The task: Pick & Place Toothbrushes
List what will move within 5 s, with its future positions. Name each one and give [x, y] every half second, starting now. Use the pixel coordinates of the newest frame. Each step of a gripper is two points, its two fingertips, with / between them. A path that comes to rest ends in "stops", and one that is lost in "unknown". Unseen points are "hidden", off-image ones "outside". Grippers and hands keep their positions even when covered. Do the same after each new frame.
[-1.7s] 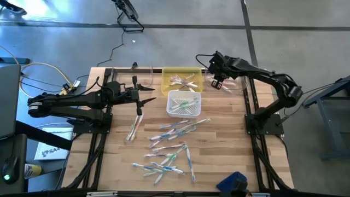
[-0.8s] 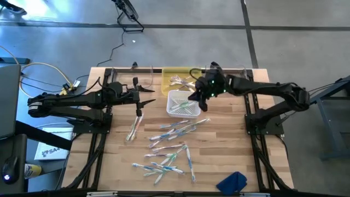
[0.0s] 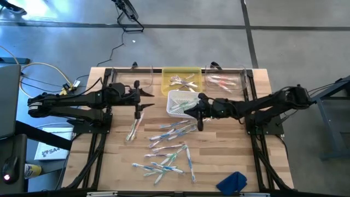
robot's left gripper: [155, 97]/[155, 104] [155, 99]/[155, 106] [155, 99]/[155, 106] [154, 99]/[154, 106] [154, 99]/[154, 107] [150, 112]/[150, 118] [136, 115]/[138, 120] stops
robot's right gripper: [184, 112]/[184, 111] [190, 114]/[190, 114] [190, 120]/[190, 120] [203, 109]/[203, 109] [203, 110]/[203, 110] [203, 110]/[203, 110] [203, 111]/[203, 111] [203, 111]/[203, 111] [202, 111]/[202, 111] stops

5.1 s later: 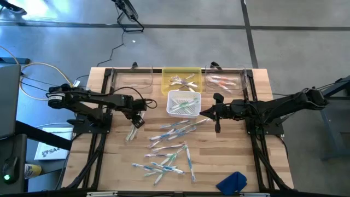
green and white toothbrush: [133, 127] [133, 127] [133, 127] [133, 127] [133, 127] [130, 125] [134, 122] [147, 111] [162, 99] [177, 87] [184, 86]
robot's left gripper: [134, 116]/[138, 120] [134, 116]/[138, 120] [135, 117]/[138, 121] [135, 117]/[138, 121] [136, 118]/[138, 120] [137, 119]/[137, 119] [140, 118]/[140, 118] [158, 105]/[158, 106] [175, 90]/[175, 91] [184, 81]/[184, 81] [185, 82]/[184, 82]
robot's right gripper: [200, 113]/[200, 113] [200, 113]/[200, 113] [200, 113]/[200, 113] [200, 113]/[200, 113] [200, 113]/[200, 113] [200, 113]/[200, 113] [200, 113]/[200, 113] [200, 113]/[200, 113] [200, 113]/[200, 113] [199, 109]/[199, 109] [200, 100]/[200, 100]

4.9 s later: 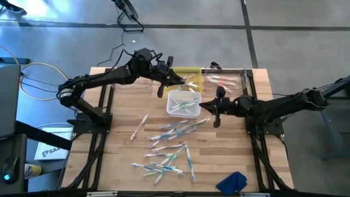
green and white toothbrush: [183, 84] [186, 89] [187, 92] stops
robot's left gripper: [185, 81]/[185, 82] [186, 88]/[186, 88] [189, 91]/[189, 92] [189, 91]/[189, 92] [189, 91]/[189, 93] [189, 91]/[188, 94] [189, 90]/[188, 93] [190, 88]/[188, 94] [189, 89]/[186, 97] [189, 87]/[187, 95] [178, 86]/[176, 95]
robot's right gripper: [199, 104]/[200, 104] [196, 102]/[197, 98] [189, 99]/[191, 93] [184, 97]/[185, 93] stops

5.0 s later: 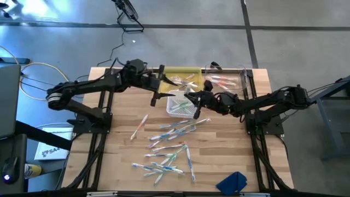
green and white toothbrush: [186, 92] [184, 90] [181, 98] [182, 102] [182, 105] stops
robot's left gripper: [178, 86]/[176, 95] [162, 87]/[161, 96] [161, 88]/[160, 97] [161, 88]/[160, 97] [161, 88]/[160, 97] [161, 88]/[160, 97] [161, 88]/[160, 97] [161, 88]/[160, 96] [161, 97]/[160, 106] [159, 109]/[158, 118] [158, 120]/[156, 128]
robot's right gripper: [185, 94]/[185, 94] [184, 91]/[184, 91] [182, 100]/[182, 100] [184, 105]/[184, 104] [186, 106]/[186, 105] [184, 106]/[186, 103] [184, 102]/[185, 99] [187, 102]/[187, 101] [191, 104]/[191, 103] [202, 112]/[202, 112] [205, 120]/[205, 120]

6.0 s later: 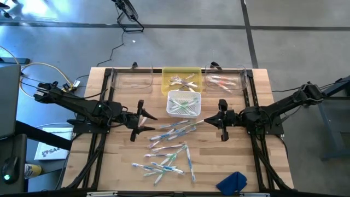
robot's left gripper: [158, 120]/[156, 129] [158, 120]/[156, 129] [158, 120]/[156, 129] [158, 121]/[156, 129] [158, 120]/[155, 129] [136, 122]/[137, 129] [134, 125]/[137, 131] [133, 127]/[136, 133] stops

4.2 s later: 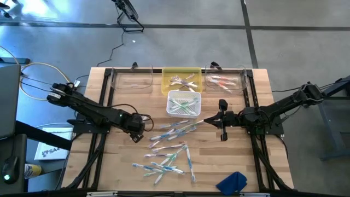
orange and white toothbrush: [139, 127] [139, 128] [139, 128] [140, 128] [140, 130] [140, 131] [140, 132] [142, 128] [145, 122] [151, 115] [153, 108]
robot's left gripper: [132, 128]/[136, 133] [135, 129]/[139, 133] [134, 129]/[137, 132] [135, 131]/[135, 131] [135, 134]/[135, 134] [134, 135]/[134, 136] [135, 133]/[135, 133] [136, 130]/[136, 130] [139, 124]/[139, 124] [147, 117]/[147, 117] [153, 109]/[153, 109]
robot's right gripper: [204, 120]/[204, 120] [204, 120]/[204, 120] [204, 120]/[204, 120] [204, 120]/[204, 120] [204, 121]/[204, 121] [204, 121]/[204, 121] [204, 121]/[204, 121] [204, 121]/[204, 121] [204, 121]/[204, 121] [204, 121]/[204, 121] [201, 111]/[201, 111]

